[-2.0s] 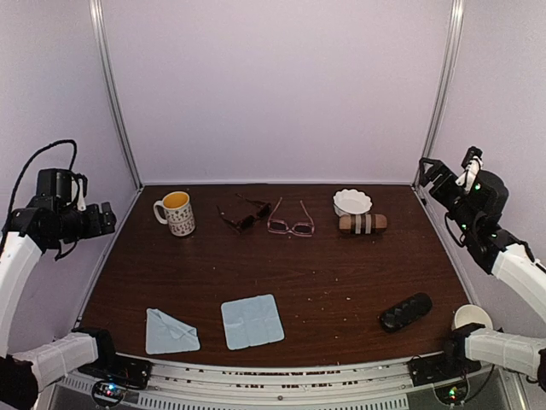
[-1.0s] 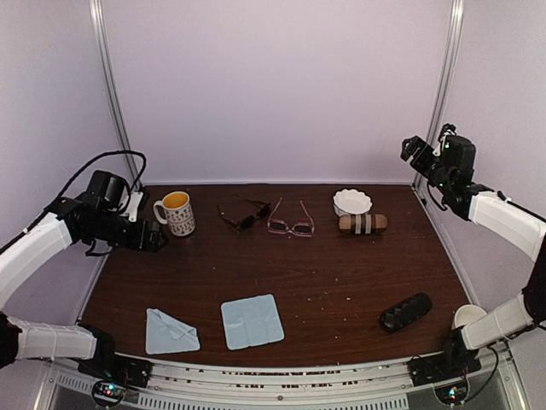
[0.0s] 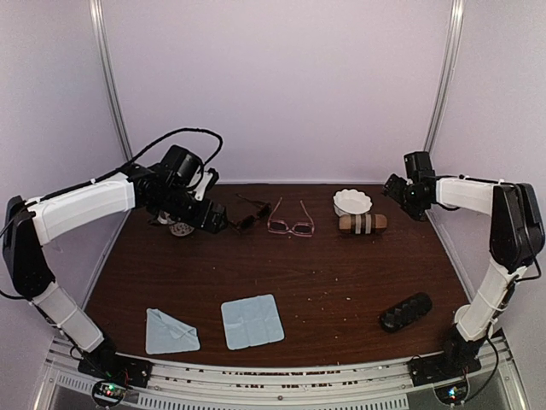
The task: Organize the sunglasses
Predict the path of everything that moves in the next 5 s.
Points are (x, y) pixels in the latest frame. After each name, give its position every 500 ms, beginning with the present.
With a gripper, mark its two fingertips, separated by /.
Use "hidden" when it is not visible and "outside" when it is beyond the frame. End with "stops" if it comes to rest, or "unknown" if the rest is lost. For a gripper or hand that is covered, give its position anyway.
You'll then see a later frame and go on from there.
robot's left gripper: (198, 217)/(226, 226) (170, 223)/(199, 236) (134, 234)/(165, 248) (119, 238)/(151, 250) (121, 238)/(153, 249) (120, 237)/(151, 248) (117, 235)/(149, 246) (118, 236)/(149, 247) (116, 235)/(148, 246) stops
robot's right gripper: (386, 191)/(408, 209) (381, 216)/(398, 239) (374, 213)/(388, 237) (368, 213)/(381, 235) (369, 218)/(377, 230) (363, 220)/(372, 230) (345, 212)/(368, 226) (344, 220)/(370, 232) (343, 222)/(364, 230) (324, 253)/(346, 257) (328, 222)/(360, 231)

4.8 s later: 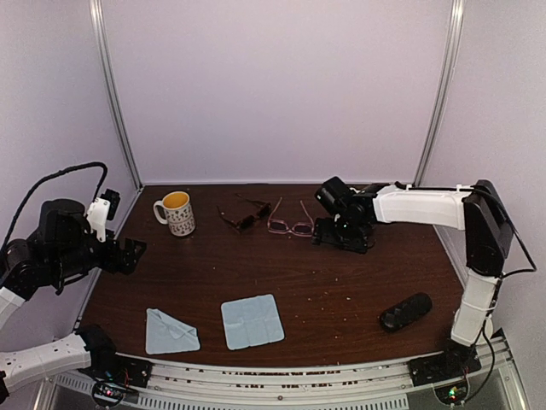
brown plaid glasses case: (356, 227) (355, 228) (354, 228) (356, 229) (358, 230) (362, 232) (358, 257) (349, 274) (344, 283) stops
robot's right gripper: (320, 241)/(352, 247) (328, 225)/(358, 232) (335, 232)/(360, 237) (347, 238)/(371, 242) (348, 236)/(375, 238) (355, 238)/(374, 239) (346, 268)/(367, 266) (329, 297)/(358, 290) (325, 294)/(358, 286) (327, 285)/(357, 279) (332, 288)/(358, 285)

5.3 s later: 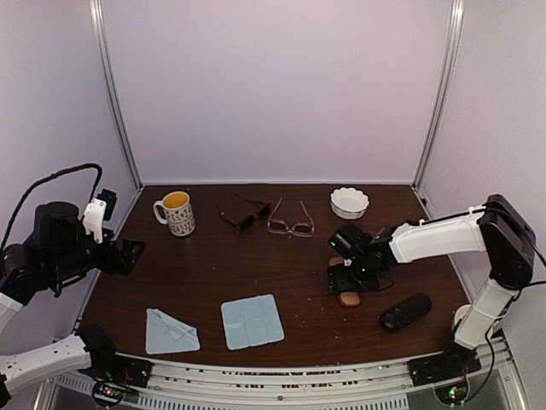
brown plaid glasses case: (344, 282) (328, 270) (313, 258) (293, 245) (283, 246) (280, 244) (267, 234) (251, 228) (236, 222) (234, 218) (233, 215)
robot's left gripper: (114, 234)/(145, 245) (114, 234)/(145, 245) (116, 234)/(146, 245) (121, 231)/(149, 244) (189, 231)/(203, 247) (220, 209)/(227, 233) (203, 180)/(214, 217) (199, 180)/(207, 222) (221, 194)/(216, 232) (223, 197)/(218, 223) (222, 198)/(219, 222)
robot's right gripper: (331, 287)/(358, 284) (335, 284)/(356, 283) (320, 270)/(339, 268) (283, 252)/(294, 246) (283, 259)/(291, 251) (278, 262)/(285, 250) (251, 181)/(262, 162) (257, 233)/(258, 211) (239, 240)/(236, 215) (229, 240)/(229, 217) (230, 238)/(231, 214)

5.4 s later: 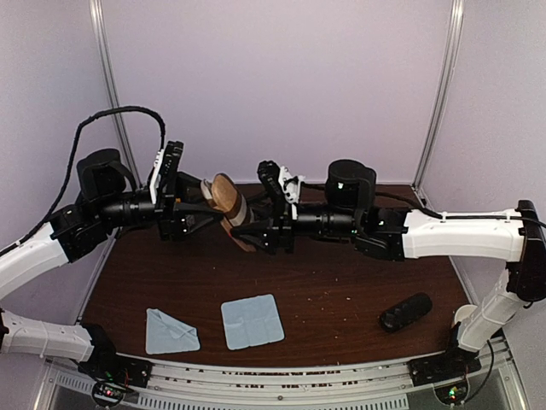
brown plaid glasses case: (232, 213) (233, 208) (234, 202) (243, 210) (239, 214) (228, 234) (226, 240) (225, 248) (223, 245) (215, 225) (204, 226)
robot's left gripper: (220, 192)/(222, 214) (218, 190)/(223, 210) (214, 186)/(224, 203) (199, 182)/(214, 206) (168, 177)/(191, 184) (173, 208)/(195, 211) (192, 222)/(210, 222) (207, 245)/(216, 243) (207, 244)/(210, 244) (199, 225)/(201, 225) (174, 223)/(177, 224)
robot's right gripper: (233, 228)/(241, 204) (234, 224)/(246, 201) (237, 216)/(253, 194) (249, 226)/(264, 203) (246, 233)/(262, 207) (239, 250)/(252, 222) (237, 256)/(249, 228) (234, 259)/(245, 232) (233, 259)/(243, 233) (233, 252)/(256, 216) (250, 205)/(294, 176)

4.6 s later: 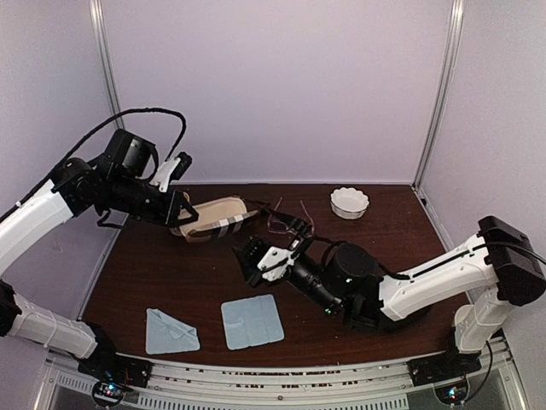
brown plaid glasses case: (213, 220) (201, 228) (221, 226) (242, 227) (251, 227) (252, 226) (252, 228) (252, 231) (250, 233) (249, 235) (255, 234)
black glasses case: (405, 312) (405, 312) (405, 312) (405, 312) (405, 312) (405, 312) (405, 312) (388, 300) (362, 282) (352, 279) (350, 280)
robot's left gripper: (194, 217)/(196, 217) (176, 227)/(178, 228) (197, 228)/(200, 229) (216, 230)/(219, 231) (220, 225)/(223, 226) (222, 224)/(225, 225) (224, 227)/(227, 228) (223, 234)/(226, 235) (221, 234)/(224, 235) (220, 235)/(223, 236) (226, 231)/(229, 232)
robot's right gripper: (234, 249)/(265, 208) (270, 201)/(312, 185) (290, 240)/(319, 253) (267, 226)/(289, 242) (301, 241)/(330, 258) (382, 284)/(411, 305) (391, 299)/(418, 320) (392, 303)/(412, 313) (360, 277)/(383, 277) (333, 276)/(365, 270) (318, 240)/(352, 243)

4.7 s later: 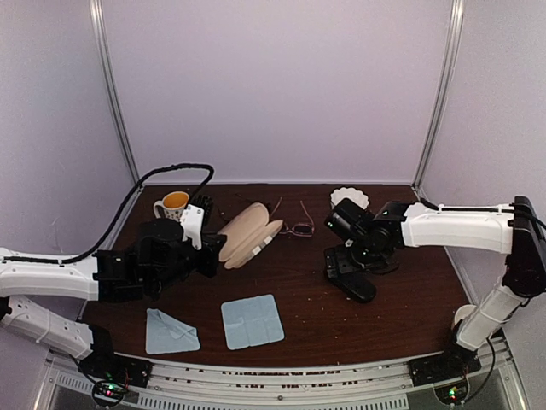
brown plaid glasses case: (249, 236) (258, 233) (263, 229) (261, 226) (260, 230) (263, 236) (275, 246) (308, 260) (336, 287) (342, 295) (342, 296)
robot's left gripper: (221, 236)/(224, 237) (229, 229)/(232, 230) (239, 235)/(242, 235) (236, 226)/(239, 226) (237, 232)/(239, 232) (241, 240)/(244, 240) (247, 244)/(258, 245) (249, 240)/(269, 243) (232, 250)/(252, 255) (227, 260)/(247, 265) (224, 258)/(244, 262)
robot's right gripper: (330, 269)/(365, 263) (308, 243)/(338, 248) (274, 233)/(299, 241) (266, 234)/(290, 239) (272, 223)/(291, 228) (281, 233)/(288, 235) (292, 235)/(293, 235) (318, 244)/(318, 244) (346, 262)/(346, 262) (340, 280)/(343, 274) (326, 278)/(338, 264)

